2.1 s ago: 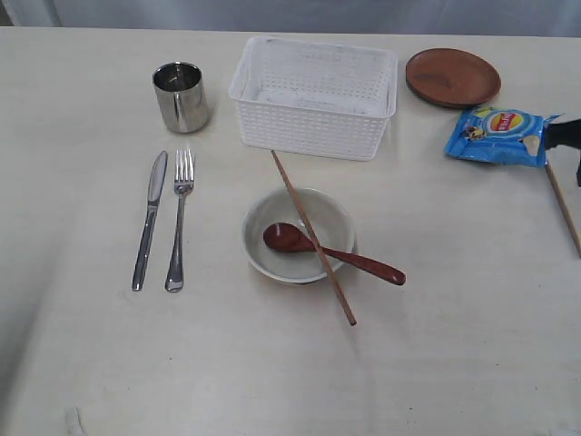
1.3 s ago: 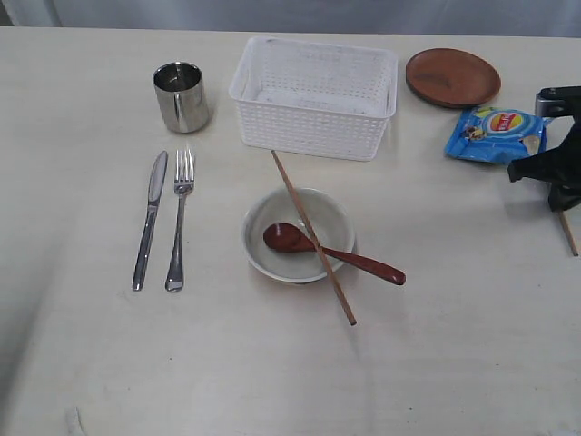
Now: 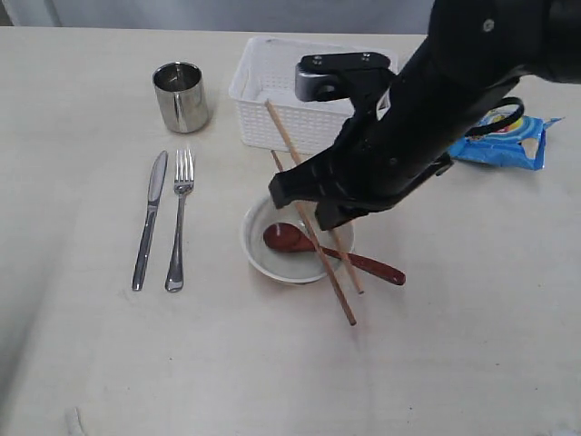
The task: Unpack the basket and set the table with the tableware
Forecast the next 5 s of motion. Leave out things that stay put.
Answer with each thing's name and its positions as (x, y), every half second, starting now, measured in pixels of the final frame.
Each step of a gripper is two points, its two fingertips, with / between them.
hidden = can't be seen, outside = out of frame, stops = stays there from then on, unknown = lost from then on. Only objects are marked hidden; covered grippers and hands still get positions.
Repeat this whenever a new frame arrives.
wooden chopstick: (314, 197) (301, 205) (289, 212) (290, 219) (296, 225) (295, 223) (300, 230) (298, 227) (298, 231) stops
robot's right gripper: (331, 213)/(336, 212) (293, 234)/(298, 233) (293, 234)/(298, 233) (293, 233)/(297, 232) (302, 243)/(307, 242) (301, 242)/(306, 241) (306, 248)/(311, 247) (304, 245)/(308, 244) (290, 241)/(316, 235) (239, 151)/(264, 142) (229, 152)/(251, 140)

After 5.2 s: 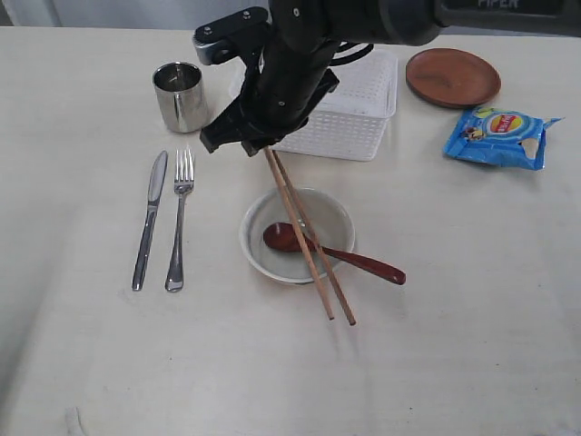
robot's right gripper: (245, 150)/(266, 139) (235, 140)/(255, 129) (237, 148)/(256, 137) (241, 156)/(260, 145) (242, 156)/(262, 145) (263, 167)/(285, 155) (250, 264)/(272, 248) (265, 249)/(286, 231) (268, 265)/(288, 247) (279, 262)/(300, 244) (276, 210)/(299, 190)

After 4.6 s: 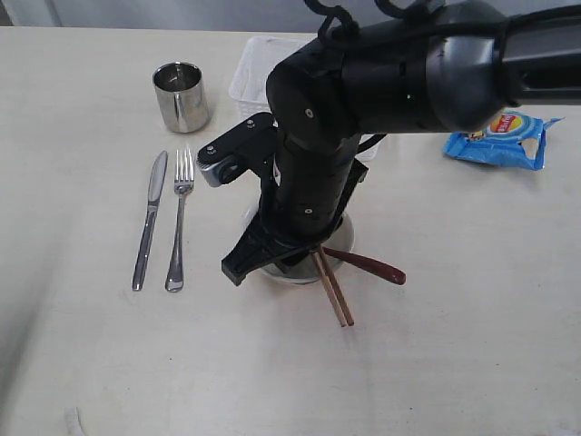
blue chip bag: (498, 138) (498, 138) (498, 138) (498, 138) (497, 138) (508, 107) (515, 9) (458, 37) (457, 62) (459, 67) (459, 67)
robot's right gripper: (280, 262)/(300, 244) (299, 162)/(324, 144) (481, 60)/(512, 55) (553, 124)/(577, 138) (513, 147)/(536, 172) (530, 126)/(531, 127) (532, 1)/(533, 1) (472, 55)/(472, 55) (454, 69)/(469, 84) outside (310, 10)/outside

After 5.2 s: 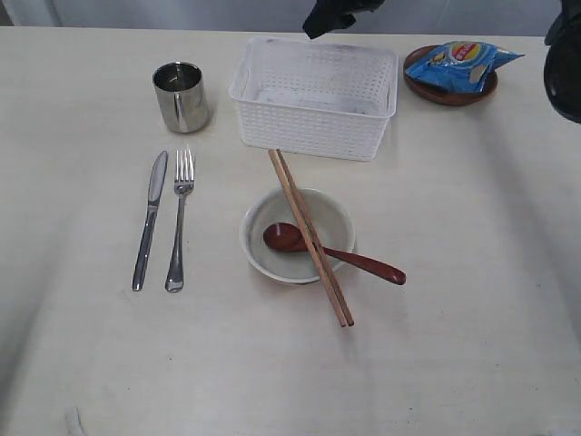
blue chip bag: (459, 67) (459, 67) (459, 67) (459, 67) (459, 67) (459, 67) (422, 71) (353, 77) (283, 84) (274, 86) (274, 86)
brown wooden plate: (450, 75) (450, 75) (450, 75) (450, 75) (450, 75) (450, 75) (417, 80) (356, 88) (295, 96) (285, 99) (285, 99)
white plastic basket: (314, 97) (310, 94) (333, 60) (416, 14) (475, 35) (535, 56) (529, 67) (465, 69) (402, 71) (424, 71) (426, 82)
robot's right gripper: (306, 31)/(326, 12) (322, 49)/(330, 40) (338, 8)/(339, 7) outside outside outside outside (467, 37)/(468, 37) (428, 40)/(429, 39) (465, 45)/(466, 46) (469, 81)/(470, 81)

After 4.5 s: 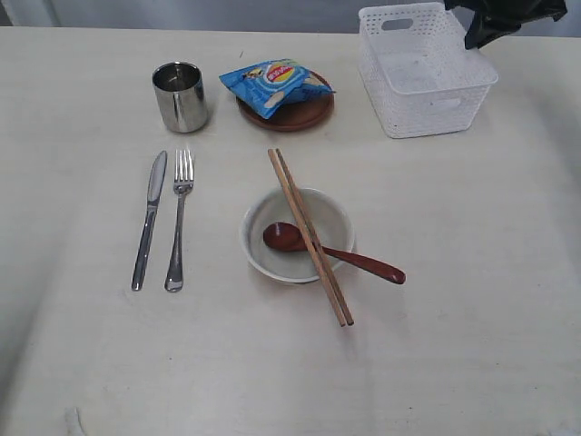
white plastic basket: (426, 71) (426, 83) (426, 96) (427, 108) stops
robot's right gripper: (466, 45)/(468, 45) (468, 89)/(470, 89) (469, 89)/(471, 89) (462, 46)/(508, 51) outside (519, 99)/(519, 99) (492, 122)/(492, 122) (494, 104)/(494, 104) outside outside outside

